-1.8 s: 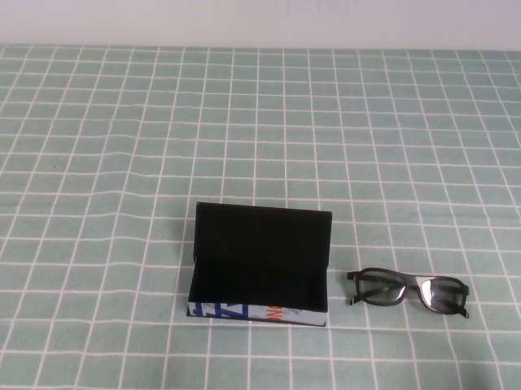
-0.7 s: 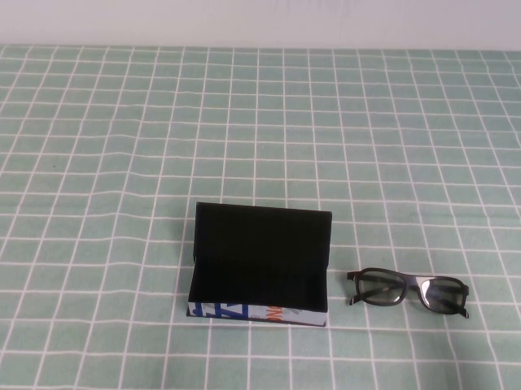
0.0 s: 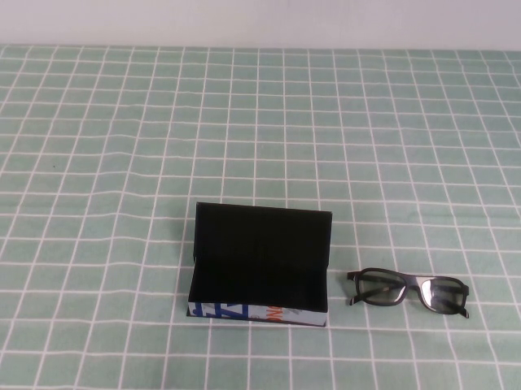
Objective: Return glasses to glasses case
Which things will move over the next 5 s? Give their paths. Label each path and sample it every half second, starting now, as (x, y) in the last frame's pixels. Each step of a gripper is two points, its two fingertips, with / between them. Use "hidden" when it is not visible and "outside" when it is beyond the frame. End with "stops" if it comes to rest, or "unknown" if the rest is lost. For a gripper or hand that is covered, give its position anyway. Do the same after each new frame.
black-framed glasses: (409, 292) (409, 292) (409, 292) (409, 292) (409, 292) (409, 292) (411, 287) (412, 284) (412, 284) (412, 284) (420, 284)
robot's right gripper: outside outside outside (518, 225)/(518, 225) (406, 287)/(417, 263) (413, 296)/(420, 266) (411, 304)/(415, 285) (414, 290)/(416, 280) (406, 282)/(415, 244) (411, 300)/(417, 264) (414, 290)/(415, 283)

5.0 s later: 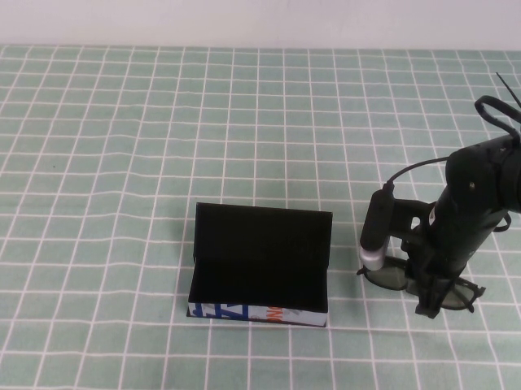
black-framed glasses: (420, 284) (425, 276) (345, 268) (277, 264) (261, 274) (261, 281) (262, 287) (264, 292) (265, 298) (264, 293) (262, 283)
robot's right gripper: (414, 290)/(415, 283) (417, 284)/(418, 278) (353, 239)/(354, 233) (274, 271)/(273, 264) (258, 278)/(258, 272) (271, 289)/(271, 283) (262, 291)/(262, 285) (263, 294)/(262, 278) (260, 283)/(260, 271) (259, 283)/(260, 282) (238, 235)/(238, 235)

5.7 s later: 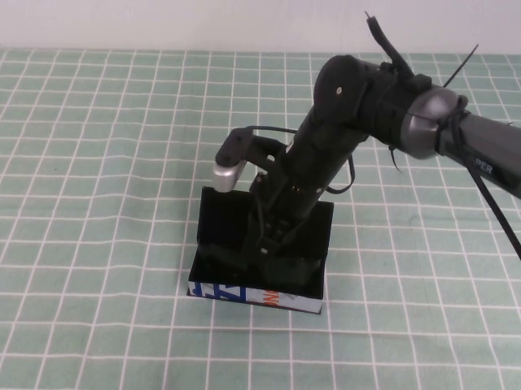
black glasses case: (260, 251) (260, 251) (261, 254) (260, 250) (259, 246) (259, 246) (259, 246) (259, 246) (259, 248) (258, 257) (257, 265)
robot's left gripper: outside outside outside outside outside (91, 255)/(91, 255) (158, 306)/(158, 306) (225, 326)/(225, 326) (232, 304)/(232, 304) (239, 302)/(239, 302) (238, 302)/(238, 302)
robot's right gripper: (250, 249)/(250, 249) (251, 253)/(256, 240) (240, 165)/(241, 164) (291, 59)/(291, 59) outside (340, 76)/(340, 76) (302, 121)/(302, 121) (300, 133)/(300, 133) (300, 159)/(300, 159) (283, 200)/(283, 200) (257, 213)/(257, 213)

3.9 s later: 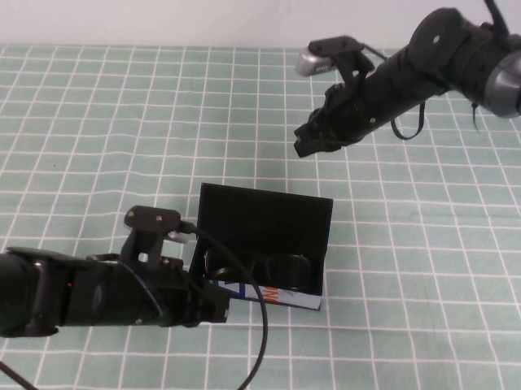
black glasses case: (259, 246) (258, 255) (257, 264) (256, 271) stops
robot's left gripper: (229, 299)/(229, 299) (241, 303)/(241, 303) (238, 302)/(238, 302) (238, 302)/(238, 302) (238, 302)/(238, 302) (244, 303)/(244, 303) (228, 200)/(228, 200) (121, 247)/(121, 247) (106, 290)/(106, 290) (121, 351)/(121, 351) (109, 337)/(109, 337)
robot's right gripper: (301, 152)/(302, 152) (289, 192)/(289, 192) (262, 208)/(262, 208) (244, 223)/(244, 223) (261, 255)/(261, 255) (271, 272)/(271, 272) (306, 127)/(306, 126) outside outside outside outside

